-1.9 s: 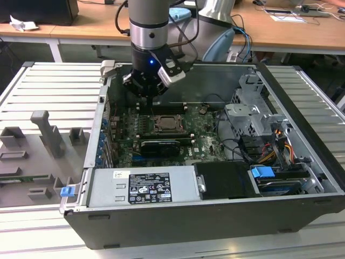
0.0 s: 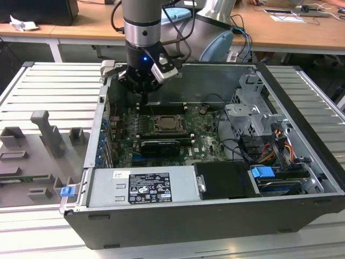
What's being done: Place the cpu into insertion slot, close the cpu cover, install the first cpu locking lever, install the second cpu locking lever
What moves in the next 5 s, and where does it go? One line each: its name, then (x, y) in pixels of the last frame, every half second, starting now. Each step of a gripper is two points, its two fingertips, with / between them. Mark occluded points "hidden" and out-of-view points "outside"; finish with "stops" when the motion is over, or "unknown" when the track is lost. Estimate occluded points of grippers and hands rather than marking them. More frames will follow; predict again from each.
first metal CPU locking lever: (152, 111) (155, 111) (158, 111) (161, 111) (164, 111) (165, 111) (165, 111) (165, 112) stops
gripper: (145, 105)/(145, 105) (150, 105)/(150, 105) (157, 106)/(157, 106) (164, 107)/(164, 107) (164, 106)/(164, 106) (164, 107)/(164, 107) (165, 107)/(165, 107) (168, 110)/(167, 110) (169, 111)/(169, 111) (170, 111)/(170, 111) (172, 112)/(172, 112)

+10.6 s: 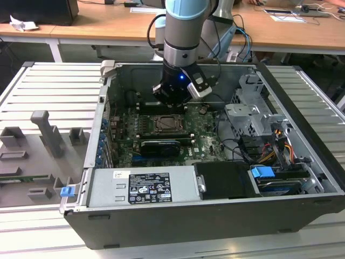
gripper: (174, 114)/(174, 114) (174, 111)/(174, 111) (174, 111)/(174, 111) (175, 113)/(175, 113) (175, 116)/(175, 116) (175, 117)/(175, 117) (176, 118)/(175, 118) (176, 119)/(176, 119) (176, 121)/(175, 121) (176, 123)/(176, 124) (176, 125)/(176, 125)

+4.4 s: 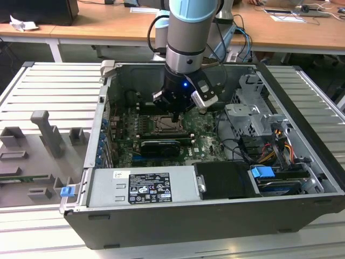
second metal CPU locking lever: (168, 126) (168, 126) (168, 126) (168, 127) (167, 129) (167, 131) stops
gripper: (176, 123)/(175, 123) (176, 125)/(176, 125) (176, 128)/(176, 128) (175, 130)/(174, 130) (170, 131)/(169, 131) (168, 132)/(168, 133) (166, 132)/(166, 132) (162, 134)/(162, 134) (161, 133)/(161, 133) (159, 133)/(159, 133) (157, 134)/(157, 134)

